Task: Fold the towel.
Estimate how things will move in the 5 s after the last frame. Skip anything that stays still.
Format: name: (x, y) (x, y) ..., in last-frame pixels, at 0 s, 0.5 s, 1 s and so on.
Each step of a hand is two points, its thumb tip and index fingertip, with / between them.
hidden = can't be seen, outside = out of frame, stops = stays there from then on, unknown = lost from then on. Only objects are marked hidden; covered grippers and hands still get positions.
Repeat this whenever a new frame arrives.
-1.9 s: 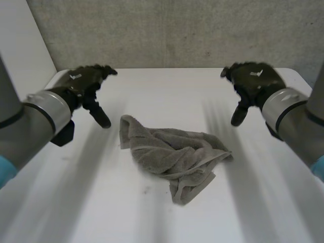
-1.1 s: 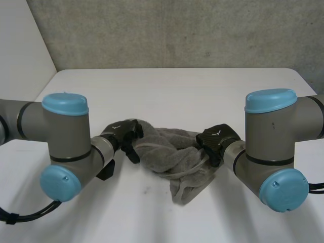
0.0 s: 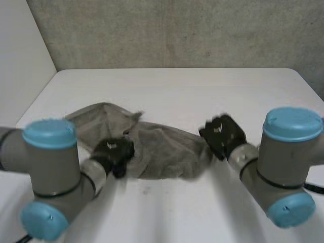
gray towel: (142, 145) (148, 157) (153, 162) (156, 164) (156, 164) (156, 164) (156, 164) (157, 164) (158, 164) (161, 92) (161, 93)
left robot hand: (119, 175)/(131, 156) (118, 188)/(136, 161) (98, 183)/(110, 152) (86, 180)/(96, 150) (84, 183)/(97, 155) (82, 180)/(93, 159) (83, 174)/(92, 161) (85, 170)/(93, 159) (88, 167)/(95, 156) (68, 57)/(76, 52) (77, 87)/(86, 80)
right robot hand: (221, 158)/(202, 135) (252, 181)/(230, 153) (232, 160)/(208, 122) (202, 157)/(171, 120) (168, 169)/(136, 153) (156, 165)/(132, 153) (151, 163)/(132, 153) (183, 165)/(164, 151) (222, 167)/(204, 149) (235, 63)/(225, 51) (234, 88)/(222, 71)

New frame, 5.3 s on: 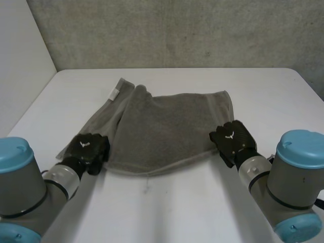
gray towel: (159, 130) (164, 131) (168, 132) (169, 131) (169, 129) (169, 128) (166, 127) (163, 126) (165, 125) (169, 124) (172, 128)
left robot hand: (95, 172)/(106, 160) (96, 166)/(106, 153) (96, 160)/(107, 146) (96, 159)/(106, 145) (95, 158)/(105, 144) (98, 158)/(108, 143) (113, 166)/(125, 141) (129, 174)/(142, 140) (120, 168)/(128, 135) (93, 161)/(97, 139) (86, 165)/(93, 154)
right robot hand: (229, 165)/(213, 140) (236, 171)/(220, 140) (242, 177)/(227, 141) (246, 169)/(233, 141) (250, 162)/(240, 141) (254, 154)/(247, 139) (260, 139)/(253, 125) (265, 125)/(260, 112) (272, 119)/(267, 106) (280, 119)/(274, 107) (283, 122)/(277, 109)

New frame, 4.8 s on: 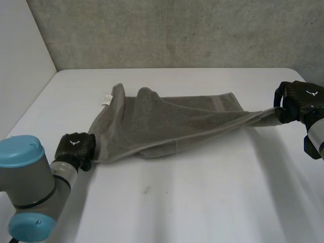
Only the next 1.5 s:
gray towel: (170, 124) (176, 133) (181, 143) (186, 152)
left robot hand: (87, 168)/(93, 157) (86, 160)/(92, 150) (84, 151)/(91, 144) (83, 143)/(90, 137)
right robot hand: (282, 119)/(276, 107) (285, 126)/(277, 113) (287, 132)/(278, 120) (290, 139)/(279, 127)

